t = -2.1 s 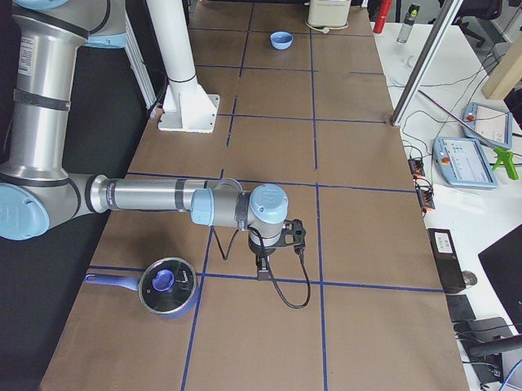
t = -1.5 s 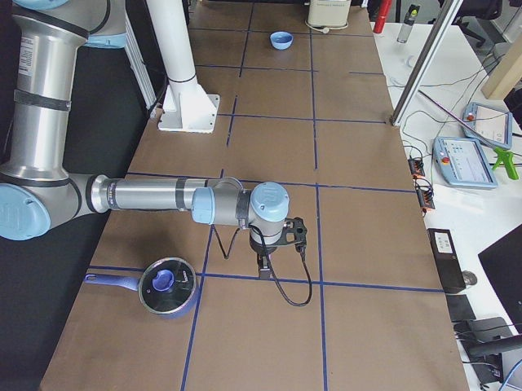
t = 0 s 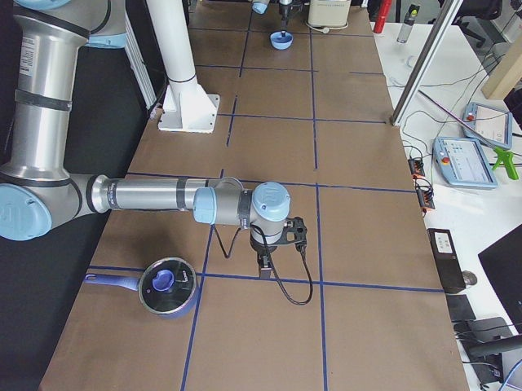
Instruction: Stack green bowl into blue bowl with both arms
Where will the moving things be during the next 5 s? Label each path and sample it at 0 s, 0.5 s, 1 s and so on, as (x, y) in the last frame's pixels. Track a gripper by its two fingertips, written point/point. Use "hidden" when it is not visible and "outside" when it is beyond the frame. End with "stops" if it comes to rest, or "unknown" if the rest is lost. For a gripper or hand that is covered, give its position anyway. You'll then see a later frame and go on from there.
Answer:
blue bowl: (281, 40) (287, 42) (290, 56) (291, 76) (293, 97) (288, 105) (282, 110) stops
robot's left gripper: (290, 33)/(289, 38) (292, 39)/(292, 40) (303, 40)/(303, 41) (310, 65)/(310, 65) (296, 96)/(296, 97) (290, 103)/(290, 103) (288, 104)/(288, 105) (290, 94)/(290, 100) (301, 56)/(297, 65) (307, 10)/(301, 18) outside
robot's right gripper: (260, 244)/(262, 272) (260, 245)/(262, 273) (260, 244)/(263, 272) (260, 244)/(262, 272) (260, 244)/(262, 272) (260, 244)/(262, 272) (259, 245)/(261, 273) (263, 241)/(266, 269) (276, 221)/(278, 248) (284, 190)/(284, 214) (283, 182)/(282, 205)

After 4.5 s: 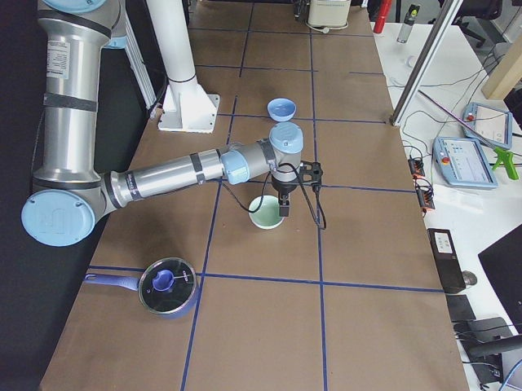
green bowl: (267, 212) (267, 212) (267, 212) (267, 212) (267, 210) (274, 192) (281, 173) (286, 135) (288, 103) (286, 104) (283, 106)
robot's left gripper: (308, 14)/(302, 22) outside outside stops
robot's right gripper: (284, 192)/(283, 216) (284, 182)/(283, 204) (280, 189)/(278, 212) (274, 209)/(273, 232) (267, 214)/(266, 236) (266, 221)/(266, 227) (275, 194)/(275, 194) (291, 139)/(291, 139) (279, 112)/(279, 112) (275, 113)/(274, 114) (275, 115)/(274, 117)

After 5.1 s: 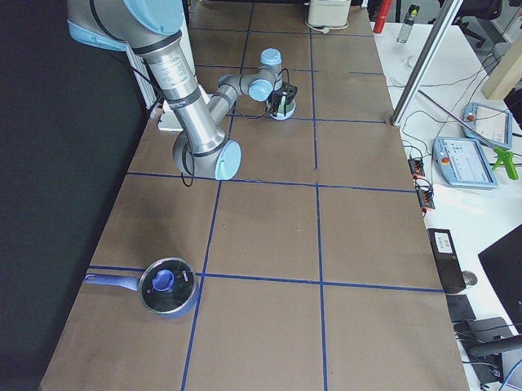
robot's right gripper: (276, 114)/(275, 116) (281, 103)/(275, 114) (299, 122)/(297, 138) (302, 189)/(307, 211) (277, 249)/(282, 278) (267, 259)/(270, 288) stops

